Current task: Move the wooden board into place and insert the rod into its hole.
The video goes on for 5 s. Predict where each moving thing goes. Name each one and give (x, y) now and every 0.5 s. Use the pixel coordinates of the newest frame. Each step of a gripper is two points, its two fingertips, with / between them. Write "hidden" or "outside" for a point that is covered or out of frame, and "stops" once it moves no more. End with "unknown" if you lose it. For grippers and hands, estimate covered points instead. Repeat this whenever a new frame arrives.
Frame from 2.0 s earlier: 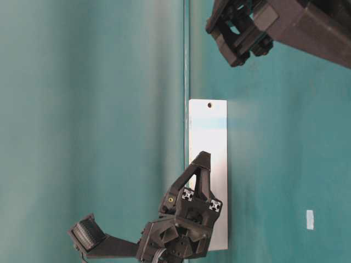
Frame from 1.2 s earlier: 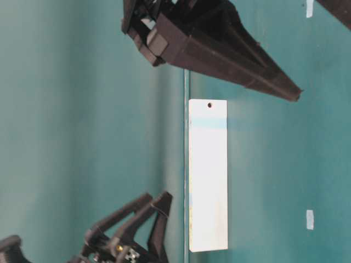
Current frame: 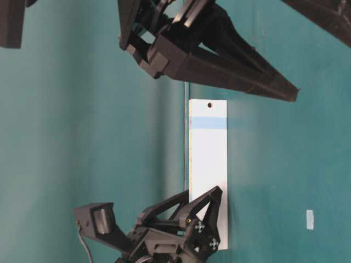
white wooden board with blue tape: (208, 175) (207, 174) (206, 169) (202, 150) (234, 121) (254, 112) (262, 112) (263, 113) (267, 113) (280, 114) (284, 115)
left gripper: (219, 188)/(196, 190) (222, 187)/(209, 188) (219, 181)/(209, 183) (218, 161)/(206, 164) (256, 140)/(240, 144) (278, 133)/(261, 138) (286, 133)/(268, 138) (287, 133)/(270, 138) (292, 133)/(274, 138) (305, 129)/(275, 136) (310, 130)/(274, 137)
right gripper: (296, 96)/(350, 44) (296, 95)/(350, 43) (297, 92)/(350, 41) (297, 91)/(350, 40) (297, 90)/(350, 39) (297, 90)/(350, 39) (297, 90)/(350, 39) (297, 90)/(350, 39) (297, 91)/(350, 40) (294, 94)/(350, 45) (289, 99)/(350, 52)

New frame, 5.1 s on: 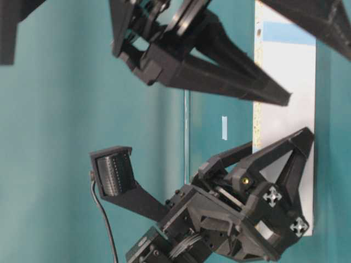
left gripper: (310, 131)/(273, 138) (313, 141)/(274, 147) (314, 159)/(274, 162) (313, 166)/(273, 168) stops
right gripper: (288, 100)/(350, 54) (280, 95)/(340, 58) (320, 161)/(349, 153) (350, 204)/(350, 211) (350, 202)/(350, 209) (350, 202)/(350, 209) (350, 206)/(350, 213) (350, 204)/(350, 210) (350, 200)/(350, 204) (350, 197)/(350, 199) (350, 206)/(350, 208)

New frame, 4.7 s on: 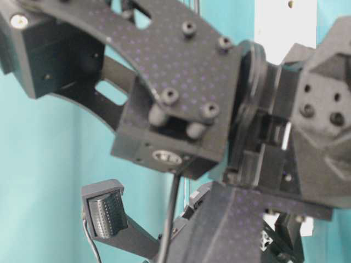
short wooden dowel rod: hidden hidden (179, 140) (178, 105) (177, 94) (188, 73) (196, 49) (209, 34) (233, 36) (247, 37) (252, 35)
left gripper: (315, 167)/(273, 167) (315, 167)/(273, 167) (315, 168)/(273, 167) (315, 167)/(272, 166) (311, 160)/(273, 161) (307, 155)/(280, 157) (304, 152)/(285, 155) stops
right gripper: (350, 195)/(350, 197) (350, 213)/(350, 216) (188, 162)/(189, 166) (166, 124)/(169, 123) (165, 114)/(167, 111) (176, 92)/(179, 90) (183, 65)/(186, 63) (196, 45)/(199, 44) (221, 47)/(224, 45) (235, 49)/(237, 47) (239, 46)/(242, 44)

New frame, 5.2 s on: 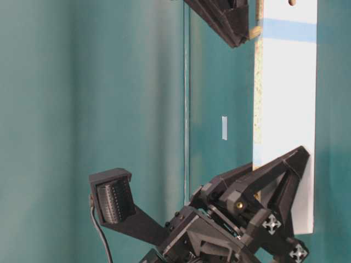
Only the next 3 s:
short wooden dowel rod: (252, 35) (252, 29) (259, 31) (260, 32) (261, 33) (263, 31) (263, 31)
left gripper: (305, 150)/(286, 153) (306, 149)/(286, 152) (306, 149)/(286, 153) (307, 151)/(287, 154) (307, 151)/(287, 154) (308, 150)/(288, 153) (313, 153)/(279, 157)
right gripper: (238, 44)/(241, 42) (240, 32)/(243, 30) (252, 36)/(255, 34) (254, 39)/(258, 37) (248, 26)/(278, 12) (228, 11)/(262, 0) (203, 4)/(236, 0)

